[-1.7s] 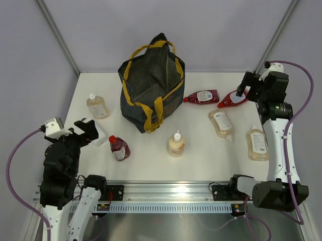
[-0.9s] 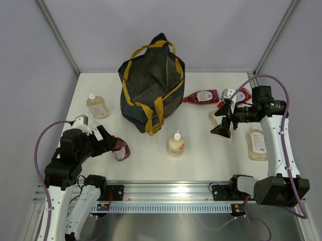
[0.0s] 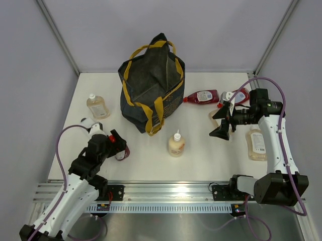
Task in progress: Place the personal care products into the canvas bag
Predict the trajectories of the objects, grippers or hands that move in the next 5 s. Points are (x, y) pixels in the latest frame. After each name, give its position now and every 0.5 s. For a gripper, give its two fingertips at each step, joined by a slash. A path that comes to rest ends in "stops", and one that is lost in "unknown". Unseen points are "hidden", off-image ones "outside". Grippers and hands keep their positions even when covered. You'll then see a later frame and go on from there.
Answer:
dark red soap bottle: (119, 148) (121, 147) (123, 146) (124, 143) (127, 108) (145, 77) hidden hidden hidden hidden hidden
robot's left gripper: (110, 148)/(125, 141) (117, 140)/(130, 134) (119, 137)/(127, 134) (121, 136)/(128, 132) (122, 102)/(126, 98) (145, 50)/(154, 46) (157, 70)/(172, 66) (153, 59)/(169, 60) (103, 89)/(121, 94) (101, 115)/(116, 114) (99, 127)/(113, 123)
robot's right gripper: (209, 134)/(212, 118) (209, 134)/(212, 118) (209, 134)/(212, 118) (209, 134)/(212, 118) (209, 134)/(212, 118) (208, 134)/(211, 119) (197, 148)/(197, 133) (185, 156)/(187, 141) (175, 147)/(183, 134) (170, 149)/(182, 140) (166, 143)/(179, 135)

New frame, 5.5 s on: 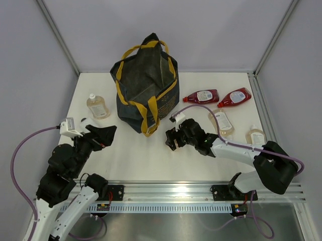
dark canvas bag with yellow handles: (146, 85) (146, 85) (146, 85) (146, 85) (146, 86) (146, 89) (145, 93) stops
cream pump bottle: (176, 140) (182, 138) (175, 103) (155, 76) (150, 82) (160, 97) (170, 108) stops
clear amber soap bottle: (98, 106) (98, 106) (98, 106) (98, 106) (98, 106) (98, 106) (98, 106) (98, 106) (101, 106) (103, 110) (108, 115)
robot's left gripper: (102, 130)/(115, 126) (104, 132)/(117, 127) (100, 135)/(112, 126) (93, 137)/(107, 125) (88, 115)/(102, 105) (90, 109)/(106, 105) (83, 107)/(99, 109) (91, 100)/(104, 106) (99, 100)/(105, 102) (93, 107)/(97, 101) (102, 114)/(104, 108)
robot's right gripper: (167, 142)/(178, 134) (177, 138)/(184, 134) (176, 112)/(179, 107) (141, 61)/(147, 54) (148, 92)/(156, 81) (143, 86)/(150, 69) (166, 90)/(169, 72) (184, 106)/(185, 89) (185, 112)/(186, 97) (187, 116)/(188, 102) (186, 112)/(189, 99)

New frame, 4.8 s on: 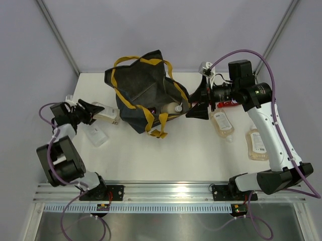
clear amber soap bottle: (104, 112) (115, 118) (112, 107) (113, 91) (140, 81) (150, 96) (153, 104) stops
dark red soap bottle: (203, 97) (203, 97) (203, 97) (203, 97) (203, 97) (203, 97) (203, 97) (203, 97) (203, 96) (205, 94) (210, 95)
robot's left gripper: (101, 113)/(103, 107) (112, 118)/(114, 113) (108, 107)/(110, 102) (107, 89)/(108, 85) (137, 74)/(143, 71) (142, 87)/(158, 87) (135, 72)/(153, 75) (109, 112)/(126, 113) (114, 117)/(130, 115) (114, 116)/(130, 114) (118, 117)/(133, 115)
robot's right gripper: (186, 115)/(188, 101) (186, 107)/(190, 95) (184, 99)/(192, 90) (183, 97)/(191, 89) (183, 97)/(192, 88) (187, 93)/(195, 83) (203, 101)/(208, 88) (205, 106)/(206, 92) (201, 103)/(202, 91) (200, 95)/(202, 90) (204, 97)/(208, 95)

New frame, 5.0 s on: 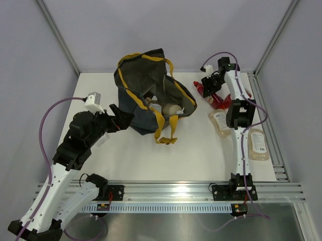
dark canvas bag with yellow handles: (151, 94) (151, 94) (151, 94) (152, 94) (154, 96) (158, 95) stops
dark red soap bottle: (209, 95) (214, 92) (221, 54) (172, 62) (160, 86) hidden hidden hidden hidden hidden hidden
white bottle with dark cap: (94, 132) (94, 132) (94, 132) (94, 132) (94, 132) (94, 132) (94, 132) (94, 132) (94, 132) (103, 131) (110, 123)
robot's left gripper: (118, 117)/(133, 114) (119, 118)/(133, 115) (112, 119)/(127, 114) (105, 127)/(120, 118) (102, 129)/(117, 119) (89, 135)/(100, 121) (86, 140)/(96, 127) (87, 135)/(100, 125) (91, 138)/(101, 131) (102, 136)/(111, 128) (116, 131)/(121, 122)
robot's right gripper: (204, 97)/(208, 95) (209, 89)/(211, 93) (217, 50)/(215, 54) (164, 63)/(164, 62) (153, 89)/(158, 84) (154, 86)/(162, 73) (184, 98)/(192, 85) (186, 109)/(192, 97) (189, 108)/(196, 97) (199, 102)/(206, 93) (198, 106)/(204, 98)

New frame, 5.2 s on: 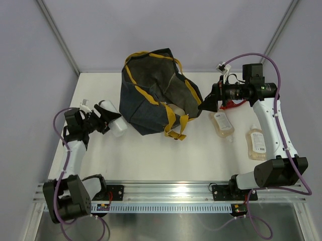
dark canvas bag with yellow handles: (158, 94) (158, 94) (158, 94) (159, 96) (162, 102) (162, 101) stops
white bottle with dark cap: (113, 118) (120, 99) (143, 79) (161, 68) hidden hidden hidden hidden hidden hidden hidden
clear amber soap bottle: (222, 124) (222, 124) (222, 124) (222, 124) (222, 124) (222, 124) (222, 124) (223, 124) (224, 123) (225, 120) (228, 104)
robot's left gripper: (116, 122)/(120, 115) (122, 101)/(125, 94) (149, 82)/(154, 75) (161, 79)/(172, 74) (157, 76)/(173, 74) (134, 70)/(152, 75) (121, 117)/(137, 120) (120, 127)/(135, 127) stops
robot's right gripper: (198, 107)/(205, 99) (199, 107)/(205, 99) (199, 108)/(206, 100) (199, 109)/(207, 101) (203, 101)/(215, 96) (215, 106)/(230, 102) (217, 126)/(232, 121) (215, 126)/(229, 122) (216, 125)/(228, 122) (218, 118)/(229, 122) (218, 103)/(227, 108)

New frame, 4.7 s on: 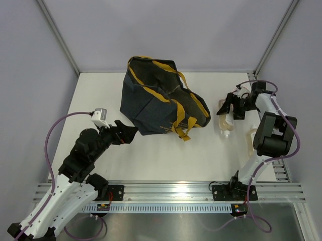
clear amber soap bottle: (226, 117) (229, 98) (205, 84) (180, 82) (170, 86) (170, 78) (162, 85) (163, 89) (169, 96) stops
robot's right gripper: (218, 114)/(227, 118) (220, 93)/(228, 97) (197, 82)/(205, 79) (168, 86)/(177, 75) (160, 95)/(169, 83) (161, 83)/(172, 70) (153, 92)/(162, 79) (152, 91)/(163, 78) (156, 84)/(167, 70) (212, 57)/(229, 57) (228, 91)/(240, 101)

